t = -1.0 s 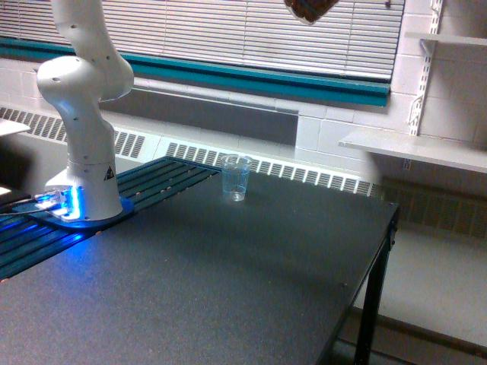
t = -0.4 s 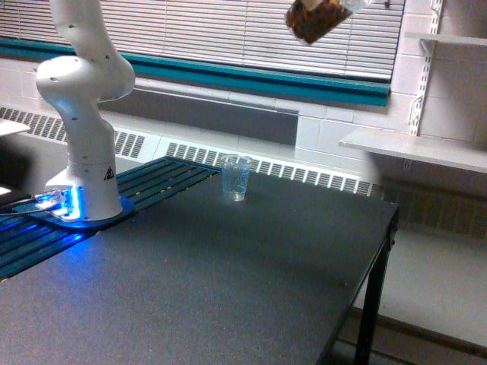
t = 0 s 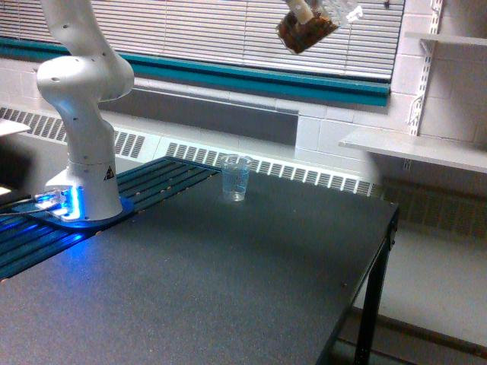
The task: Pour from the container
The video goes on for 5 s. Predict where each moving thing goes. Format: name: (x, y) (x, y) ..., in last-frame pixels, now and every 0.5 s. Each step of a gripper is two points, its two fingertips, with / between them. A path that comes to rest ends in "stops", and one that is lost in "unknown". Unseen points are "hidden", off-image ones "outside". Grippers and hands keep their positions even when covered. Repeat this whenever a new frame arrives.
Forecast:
clear plastic cup: (319, 21) (297, 27) (269, 43) (253, 50) (243, 63) (239, 80) (237, 87) (234, 94) (228, 108) (227, 114) (228, 117)
brown granular pieces: (305, 32) (286, 39) (260, 56) (244, 62) (234, 74) (229, 89) (228, 96) (226, 99) (224, 112) (226, 119) (228, 126)
gripper: (313, 30)/(315, 30) (294, 37)/(295, 38) (268, 54)/(268, 55) (252, 59)/(252, 59) (242, 71)/(243, 71) (238, 88)/(239, 88) (236, 95)/(238, 95) (232, 100)/(234, 99) (224, 114)/(227, 113) (224, 118)/(226, 117) (224, 121)/(226, 120)

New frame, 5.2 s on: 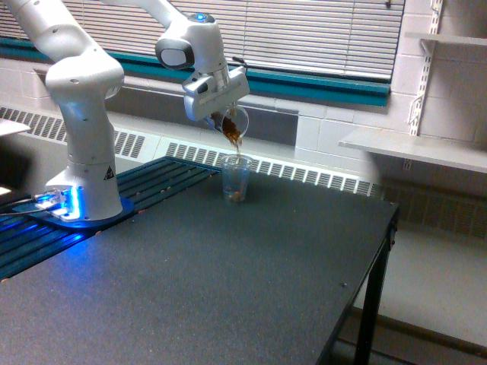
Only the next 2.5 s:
brown granular pieces: (228, 129) (231, 149) (234, 169) (235, 179) (236, 187) (237, 192)

